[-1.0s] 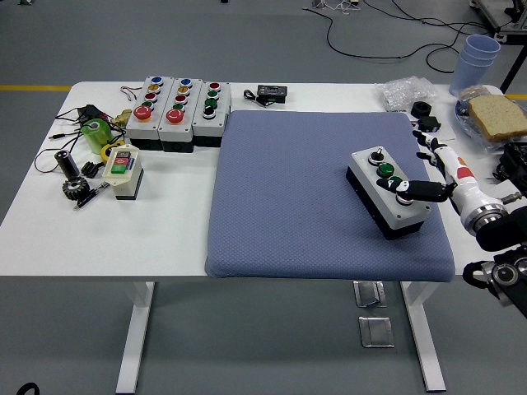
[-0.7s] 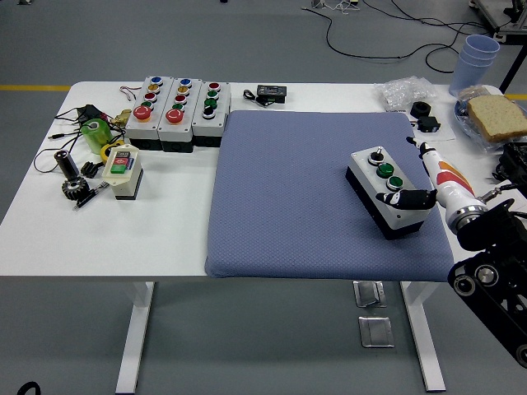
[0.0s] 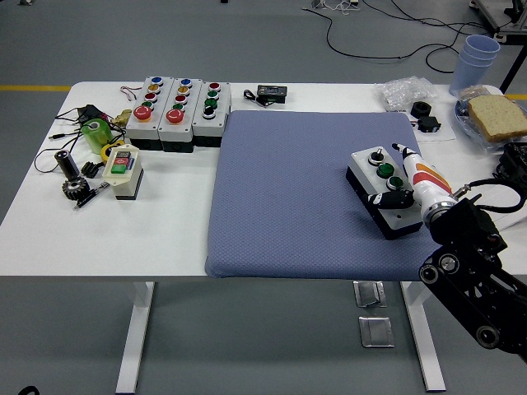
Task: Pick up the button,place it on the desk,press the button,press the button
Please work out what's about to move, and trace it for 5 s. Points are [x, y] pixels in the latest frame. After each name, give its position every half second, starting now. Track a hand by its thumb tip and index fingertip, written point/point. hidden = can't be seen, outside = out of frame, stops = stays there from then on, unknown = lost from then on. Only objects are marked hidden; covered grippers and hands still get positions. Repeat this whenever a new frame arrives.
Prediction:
grey four-button control box: [388, 193] [389, 192] [391, 195] [399, 195] [326, 192] [322, 210] [324, 205] [325, 204] [329, 202] stops
white and black robot hand: [366, 198]/[393, 146] [366, 210]/[394, 158] [378, 206]/[396, 164] [386, 206]/[406, 164] [326, 213]/[315, 160] [324, 230]/[309, 179] [330, 221]/[309, 158] [340, 214]/[325, 147] [349, 211]/[337, 149] [351, 210]/[353, 174] [352, 210]/[360, 184]

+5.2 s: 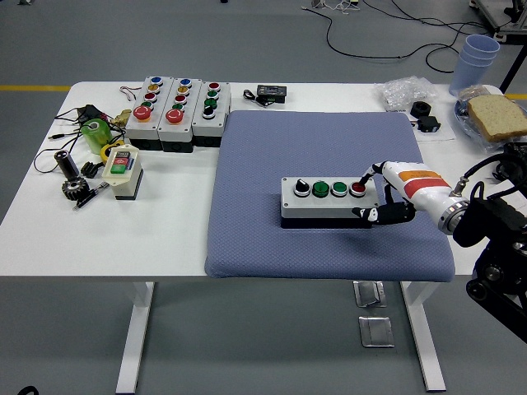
white and black robot hand: [352, 211]/[360, 184] [353, 216]/[360, 188] [345, 206]/[352, 176] [337, 206]/[345, 176] [334, 221]/[341, 190] [342, 166]/[352, 135] [445, 100]/[452, 81] [499, 104]/[489, 101] [519, 109]/[501, 111] [518, 113]/[500, 116] [516, 109]/[497, 111]

